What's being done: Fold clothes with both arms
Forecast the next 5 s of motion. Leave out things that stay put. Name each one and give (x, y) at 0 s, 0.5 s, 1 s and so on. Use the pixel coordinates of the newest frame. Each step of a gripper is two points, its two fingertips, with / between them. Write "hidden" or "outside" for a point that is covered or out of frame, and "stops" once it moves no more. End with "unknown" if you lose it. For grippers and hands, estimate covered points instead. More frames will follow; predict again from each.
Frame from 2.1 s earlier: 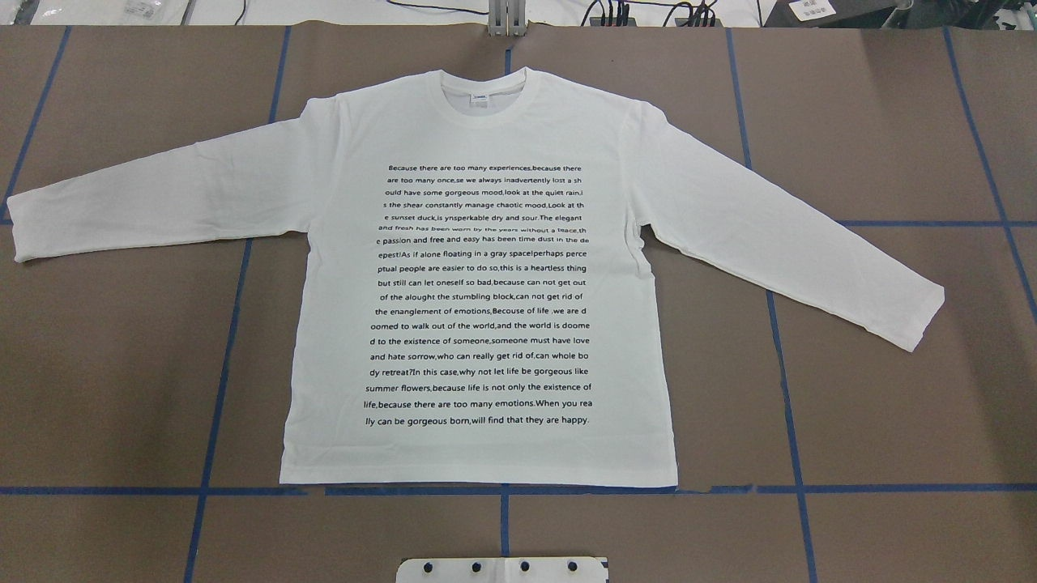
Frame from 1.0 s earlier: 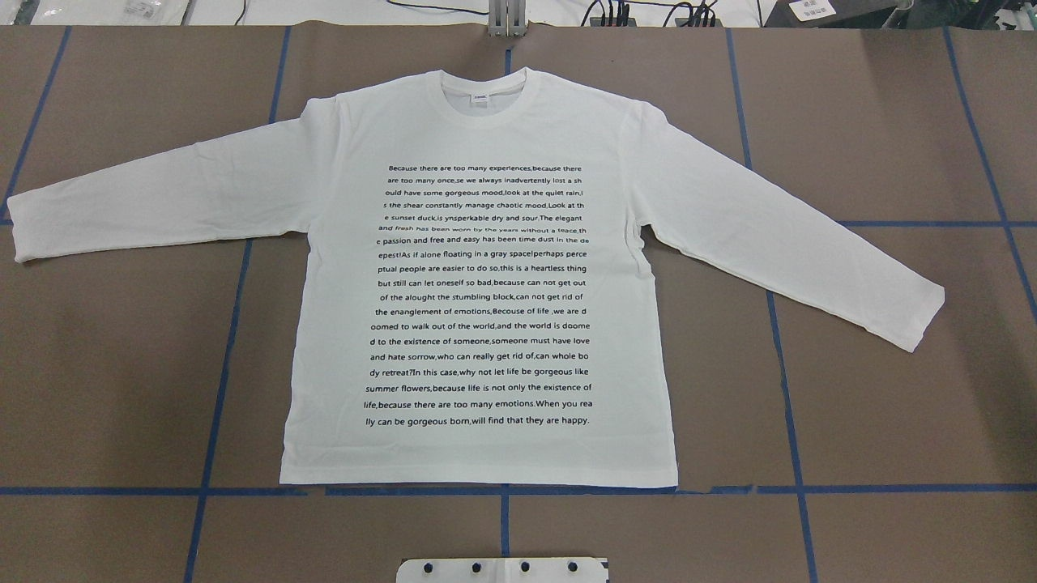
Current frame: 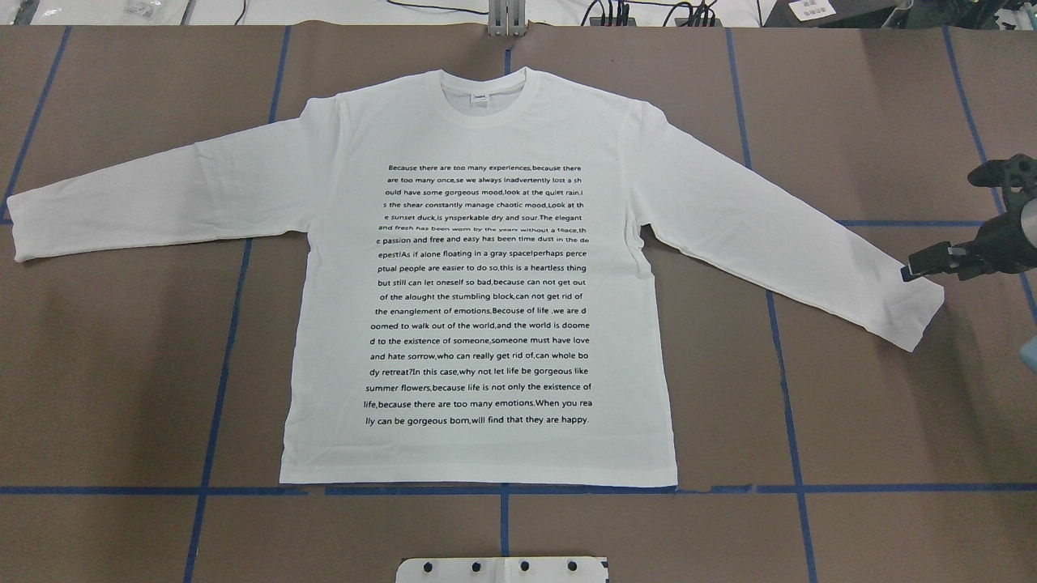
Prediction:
white long-sleeve shirt: (476, 269) (476, 269) (476, 269) (476, 269) (475, 269) (473, 268) (465, 266) (455, 267) (446, 270) stops
robot's right gripper: (906, 275)/(958, 273) (907, 296)/(960, 296) (909, 300)/(959, 299) (909, 304)/(939, 304) (905, 305)/(917, 305) (877, 272)/(880, 272) (795, 209)/(797, 210) (662, 124)/(665, 125) (496, 102)/(499, 102) (403, 131)/(406, 131) (384, 170)/(387, 170)

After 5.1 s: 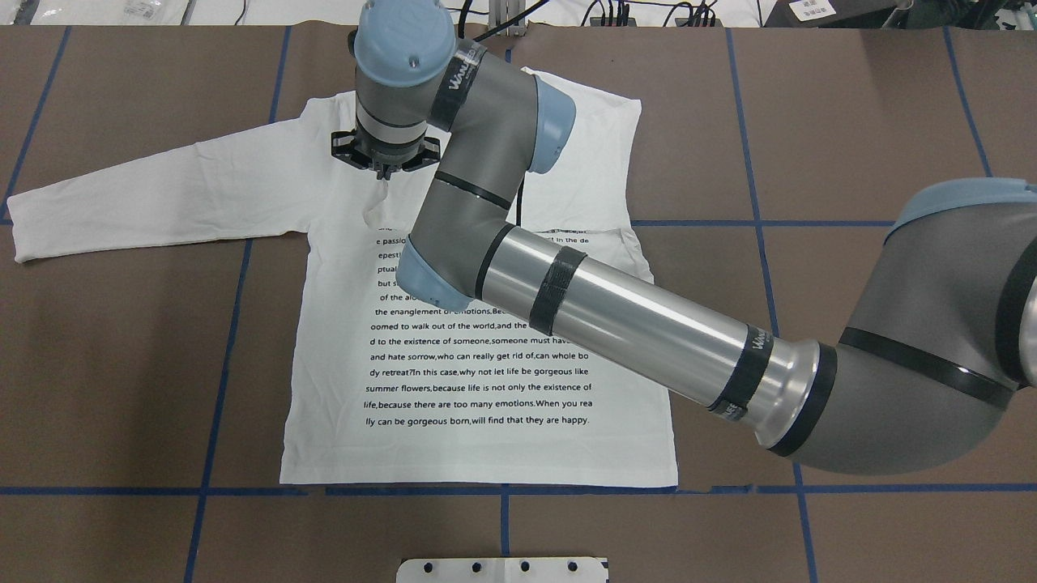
robot's left gripper: outside outside outside outside outside outside/(19, 215) outside/(39, 212) outside/(42, 217) (4, 223)/(36, 221) stops
robot's right gripper: (382, 172)/(384, 173) (328, 174)/(348, 174) (302, 169)/(367, 170) (385, 160)/(452, 161) (534, 151)/(601, 142) (675, 152)/(741, 140) (691, 157)/(756, 144) stops

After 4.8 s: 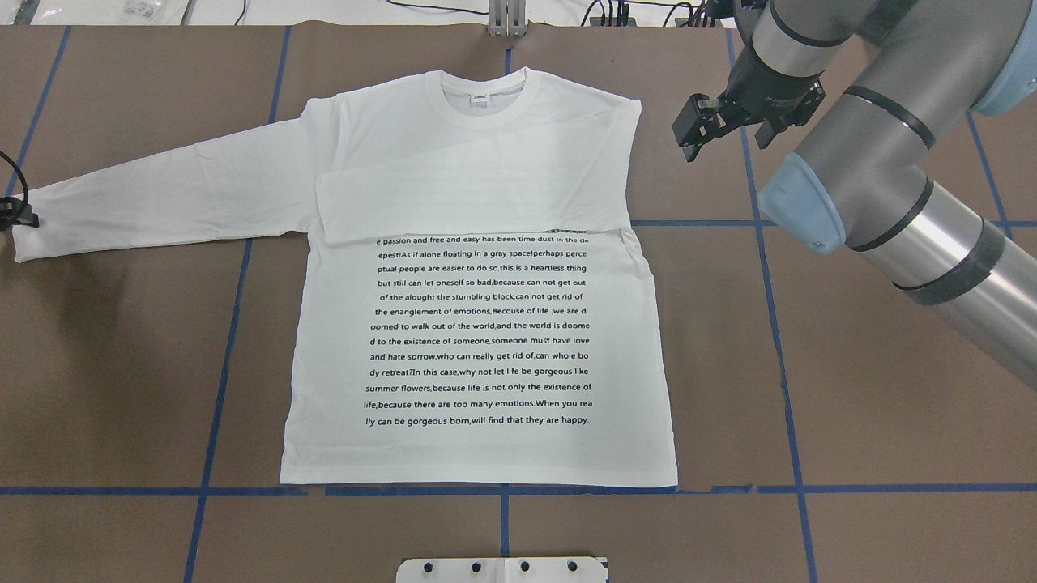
white long-sleeve shirt: (442, 272) (440, 272) (441, 272) (450, 274) (465, 280) (480, 287) stops
robot's left gripper: (2, 227)/(34, 224) (18, 224)/(26, 224) (42, 206)/(43, 206) (125, 159)/(126, 159) (306, 107)/(307, 107) (470, 58)/(471, 57) (524, 96)/(526, 95) (560, 162)/(561, 160) (587, 238)/(599, 231) (554, 252)/(610, 222) (466, 252)/(525, 234)
robot's right gripper: (689, 156)/(755, 144) (690, 156)/(756, 144) (698, 161)/(765, 149) (742, 181)/(808, 170) (820, 213)/(888, 202) (863, 229)/(931, 220) (864, 229)/(932, 221) (860, 228)/(928, 220) (848, 225)/(915, 218) (810, 224)/(874, 219) (723, 265)/(785, 266)

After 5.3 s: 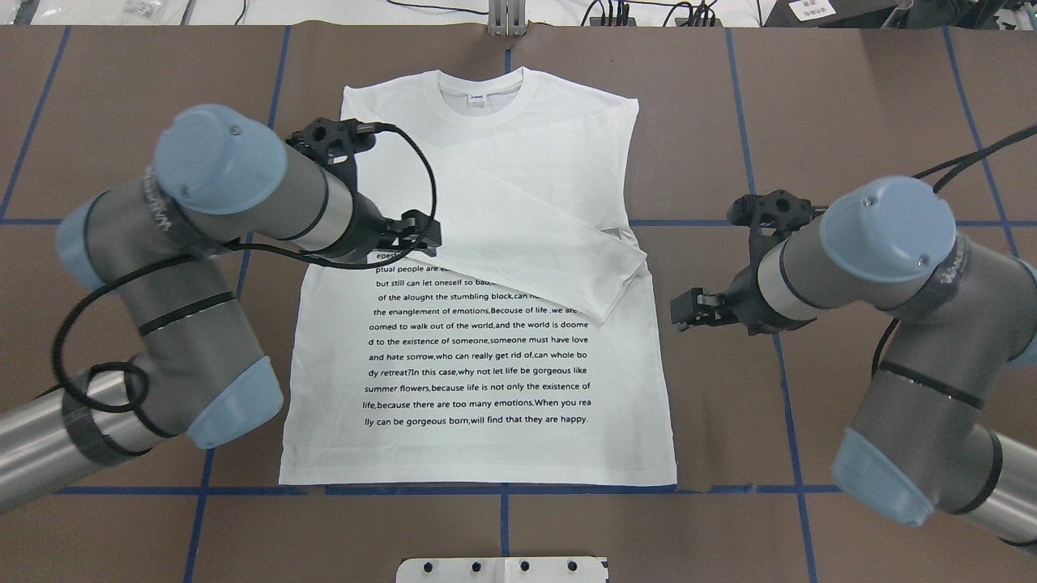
robot's left gripper: (372, 261)/(435, 250) (275, 284)/(340, 279) (258, 290)/(324, 286) (257, 291)/(323, 286) (258, 290)/(324, 285) (260, 290)/(326, 285) (248, 305)/(312, 297) (242, 386)/(301, 371) (275, 459)/(330, 440) (274, 465)/(323, 449) (276, 473)/(319, 459)
robot's right gripper: (683, 321)/(748, 324) (640, 419)/(706, 424) (636, 456)/(700, 460) (641, 464)/(699, 467) (649, 471)/(687, 474) (660, 479)/(669, 480) (657, 473)/(659, 473) (650, 450)/(652, 450) (650, 442)/(652, 442) stops

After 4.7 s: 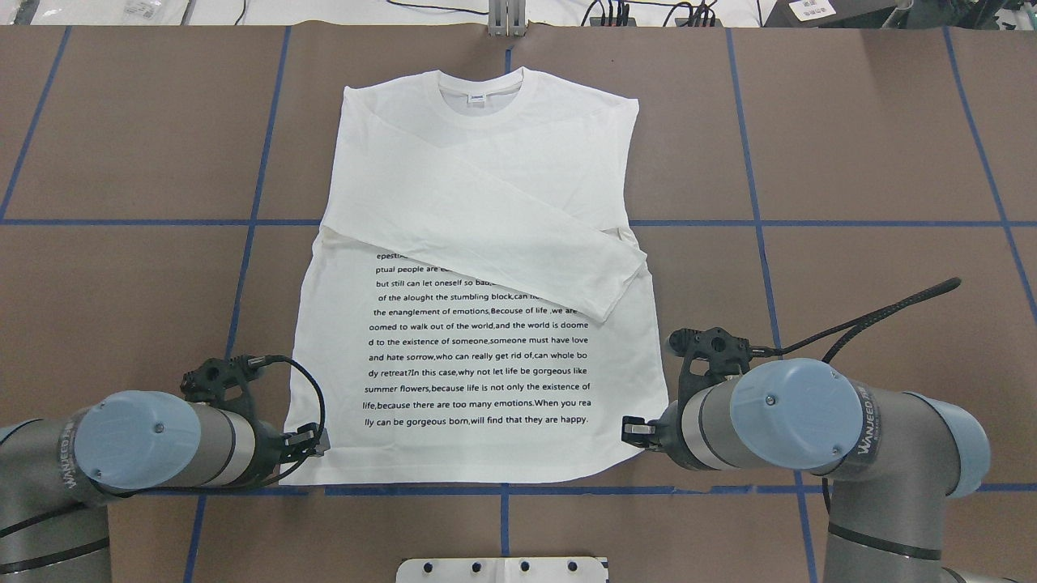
white long-sleeve shirt: (480, 288) (480, 288) (480, 288) (480, 287) (488, 312) (507, 371) (504, 368) (504, 300) (504, 271) (499, 256) (492, 245)
robot's left gripper: (273, 466)/(320, 450) (280, 474)/(317, 462) (301, 470)/(305, 468) (306, 469)/(308, 468) (301, 493)/(304, 492) (306, 574)/(309, 573) (301, 546)/(304, 545) (302, 369)/(304, 368) (303, 278)/(306, 277) (328, 211)/(330, 210) (310, 177)/(311, 176)
robot's right gripper: (649, 441)/(651, 441) (649, 439)/(651, 439) (649, 437)/(651, 438) (667, 429)/(669, 429) (721, 457)/(723, 458) (760, 534)/(763, 534) (759, 454)/(761, 454) (727, 319)/(729, 319) (721, 203)/(723, 204) (680, 145)/(681, 145) (666, 130)/(667, 130)

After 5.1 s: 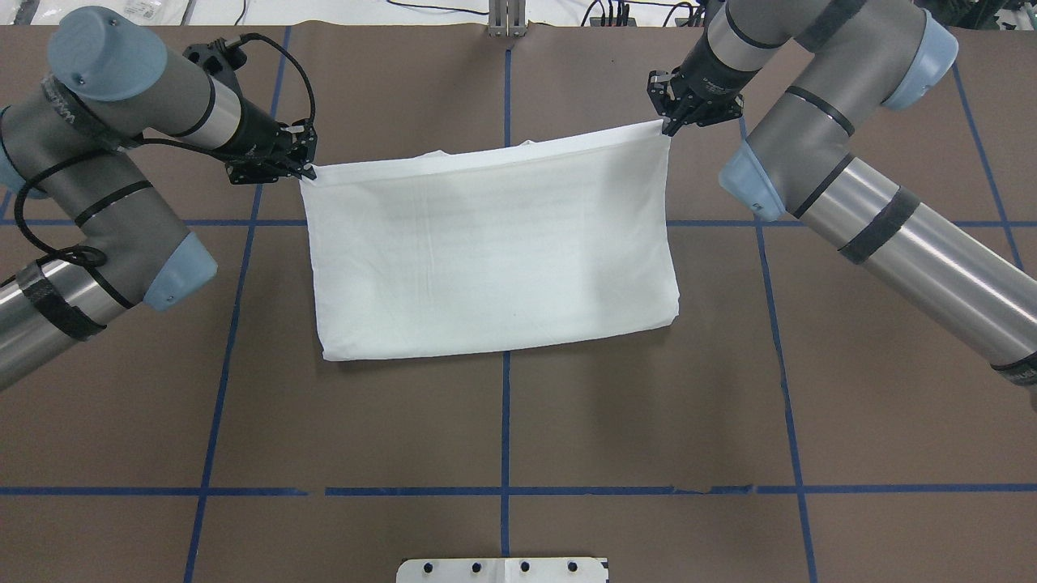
white long-sleeve shirt: (491, 245) (492, 243) (494, 247) (495, 250) (496, 251) (496, 251) (496, 251) (501, 254) (508, 258) (533, 273) (614, 324)
robot's left gripper: (309, 176)/(311, 175) (314, 171)/(315, 170) (329, 162)/(330, 161) (329, 163)/(336, 159) (300, 171)/(349, 142) (293, 170)/(344, 138) (292, 167)/(345, 135) (286, 169)/(338, 137) (288, 168)/(340, 136) (291, 165)/(344, 133) (295, 162)/(348, 129)
robot's right gripper: (667, 130)/(668, 131) (670, 134)/(671, 134) (653, 143)/(655, 143) (640, 154)/(649, 156) (631, 166)/(679, 176) (632, 261)/(690, 272) (634, 294)/(688, 302) (647, 299)/(661, 302) (654, 304)/(664, 305) (701, 327)/(703, 328) (796, 400)/(798, 400)

